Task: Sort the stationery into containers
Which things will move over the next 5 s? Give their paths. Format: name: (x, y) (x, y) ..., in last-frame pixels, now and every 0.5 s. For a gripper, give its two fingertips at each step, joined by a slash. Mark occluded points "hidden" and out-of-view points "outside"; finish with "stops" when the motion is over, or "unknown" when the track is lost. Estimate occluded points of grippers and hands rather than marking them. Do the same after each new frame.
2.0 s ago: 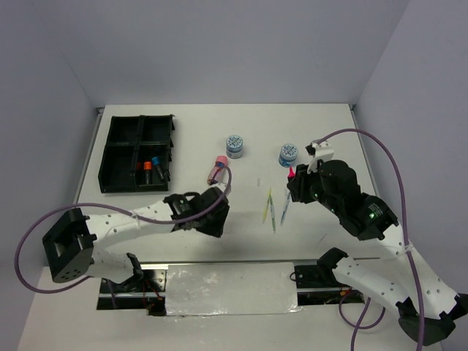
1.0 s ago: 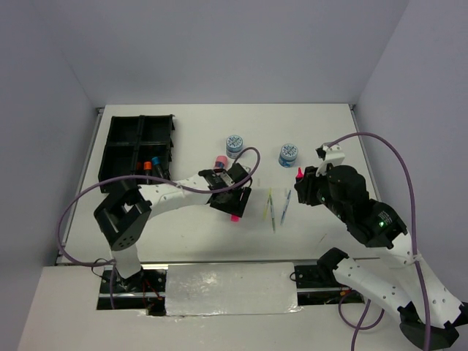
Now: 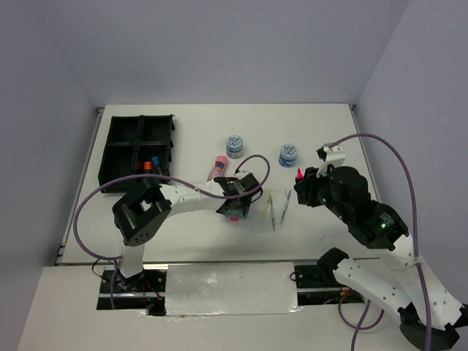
black highlighter with pink tip: (301, 184) (301, 184) (283, 192) (265, 200) (251, 211) (235, 221) (226, 214) (222, 208) (223, 205) (225, 202) (225, 199)
pink highlighter cap: (235, 216) (235, 216) (224, 184) (212, 150) (219, 179) (222, 195) (220, 190) (219, 187) (221, 187) stops
robot's left gripper: (224, 212)/(240, 217) (230, 213)/(240, 215) (229, 216)/(237, 218) (214, 148)/(221, 150) (226, 175)/(226, 185) (224, 184)/(221, 197) (220, 179)/(218, 191) (220, 175)/(219, 185) (223, 176)/(222, 187) (224, 177)/(222, 187) (229, 174)/(226, 197)
robot's right gripper: (295, 185)/(303, 183) (295, 185)/(303, 183) (294, 185)/(302, 183) (262, 197)/(266, 193) (241, 215)/(240, 207) (233, 221)/(231, 213) (223, 216)/(222, 207) (218, 209)/(218, 201) (221, 209)/(222, 200) (221, 202)/(223, 193) (221, 200)/(222, 190)

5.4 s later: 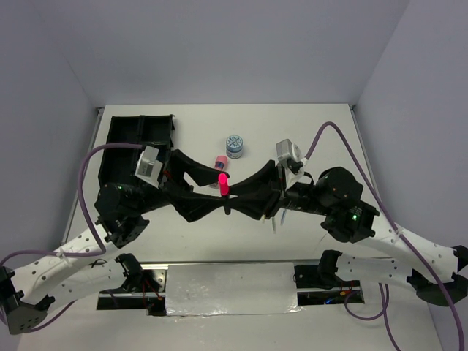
black highlighter with pink tip: (225, 197) (223, 194) (222, 192) (222, 193) (222, 198) (223, 213) (224, 211) (227, 201) (229, 191) (230, 183) (230, 183)
pink highlighter cap: (223, 184) (221, 180) (220, 177) (219, 178) (220, 186) (222, 203) (224, 201) (226, 191) (228, 180) (229, 172) (229, 171)
robot's left gripper: (228, 174)/(225, 199) (227, 175)/(226, 194) (224, 175)/(224, 188) (228, 177)/(228, 189) (230, 184)/(228, 197) (234, 204)/(227, 219) (231, 208)/(224, 224) (230, 205)/(223, 221) (237, 175)/(231, 211) (226, 168)/(227, 189) (234, 170)/(235, 182)
robot's right gripper: (221, 200)/(222, 189) (219, 195)/(220, 185) (217, 195)/(219, 185) (218, 195)/(220, 186) (220, 210)/(225, 179) (228, 228)/(218, 197) (227, 230)/(218, 214) (216, 225)/(214, 222) (219, 202)/(218, 197) (222, 189)/(223, 184) (226, 187)/(227, 182)

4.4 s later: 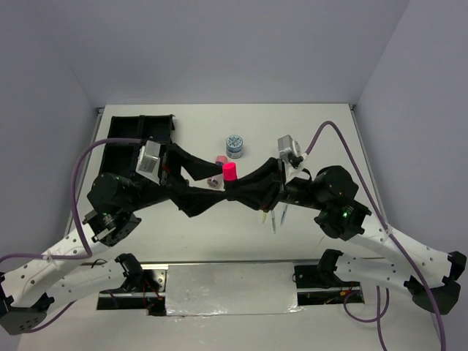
black highlighter with pink tip: (230, 184) (230, 183) (229, 182) (229, 187) (229, 194) (229, 190) (229, 186) (228, 186) (230, 192) (234, 199) (235, 202)
pink highlighter cap: (230, 172) (229, 171) (228, 170) (228, 175) (229, 182) (228, 179) (228, 175) (227, 174) (231, 180) (238, 188) (240, 191)
robot's left gripper: (226, 168)/(227, 193) (234, 169)/(235, 183) (235, 173)/(235, 181) (236, 180)/(236, 188) (235, 188)/(234, 197) (234, 180)/(234, 189) (237, 177)/(237, 195) (237, 181)/(237, 188) (236, 192)/(236, 199) (245, 200)/(244, 207) (245, 196)/(245, 203)
robot's right gripper: (223, 190)/(223, 185) (225, 187)/(226, 182) (221, 188)/(222, 184) (222, 198)/(226, 175) (222, 206)/(222, 194) (221, 201)/(221, 199) (224, 199)/(225, 194) (219, 198)/(220, 194) (242, 209)/(246, 177) (228, 190)/(231, 170) (227, 187)/(228, 182)

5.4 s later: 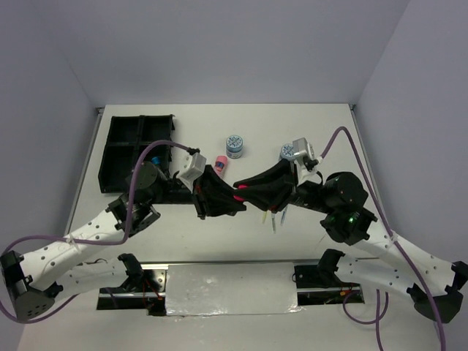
black highlighter with pink tip: (235, 203) (234, 203) (233, 196) (227, 197) (214, 172) (199, 144) (189, 153) (182, 172) (175, 187) stops
pink highlighter cap: (241, 193) (238, 192) (231, 184) (229, 185) (216, 209) (203, 233) hidden hidden (241, 213) stops
robot's left gripper: (246, 198)/(246, 205) (244, 199)/(243, 205) (240, 192)/(239, 197) (233, 191)/(233, 196) (227, 191)/(227, 196) (214, 142)/(214, 149) (210, 146)/(211, 153) (201, 166)/(202, 173) (192, 188)/(193, 194) (190, 192)/(191, 199) (188, 189)/(190, 195)
robot's right gripper: (230, 191)/(230, 185) (230, 191)/(230, 186) (216, 182)/(217, 177) (217, 184)/(219, 180) (220, 188)/(221, 184) (204, 251)/(206, 247) (230, 215)/(232, 213) (238, 216)/(242, 215) (239, 211)/(243, 210) (236, 213)/(246, 211) (236, 197)/(248, 194)

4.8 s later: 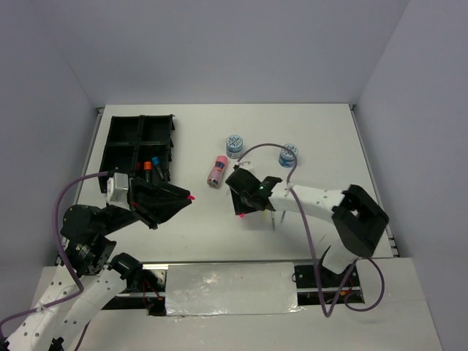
black highlighter with pink tip: (174, 191) (178, 190) (188, 194) (193, 197) (194, 198) (210, 210) (219, 216) (218, 215) (215, 209) (201, 181) (190, 160)
robot's left gripper: (190, 192)/(191, 198) (190, 185)/(190, 191) (203, 198)/(202, 205) (208, 202)/(207, 208) (209, 202)/(208, 208) (203, 182)/(208, 210) (208, 200)/(209, 219) (209, 208)/(209, 218) (210, 206)/(210, 212) (201, 189)/(202, 194) (179, 158)/(178, 162)
robot's right gripper: (238, 209)/(250, 207) (246, 187)/(251, 176) (211, 190)/(214, 177) (194, 203)/(195, 192) (187, 200)/(188, 195) (208, 195)/(208, 190) (213, 221)/(213, 216) (213, 217)/(212, 212) (212, 215)/(212, 208) (242, 174)/(253, 153) (229, 181)/(229, 159)

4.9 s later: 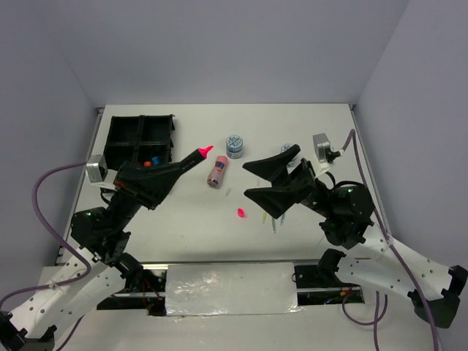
black highlighter with pink tip: (190, 161) (191, 158) (191, 156) (200, 171) (212, 190) (212, 195) (207, 194) (202, 196) (197, 201) (193, 207) (188, 212)
robot's left gripper: (181, 163)/(181, 167) (182, 156)/(181, 160) (185, 160)/(183, 163) (191, 149)/(194, 164) (210, 185)/(212, 207) (214, 190)/(213, 208) (215, 196)/(215, 202) (213, 189)/(214, 194) (196, 189)/(199, 192) (190, 209)/(193, 214) (193, 213)/(196, 218)
robot's right gripper: (242, 187)/(241, 163) (207, 161)/(212, 147) (196, 149)/(197, 146) (196, 152)/(197, 148) (214, 179)/(214, 174) (203, 192)/(204, 187) (199, 188)/(200, 183) (201, 196)/(208, 170) (236, 195)/(253, 183) (234, 209)/(246, 202) (237, 213)/(244, 209)

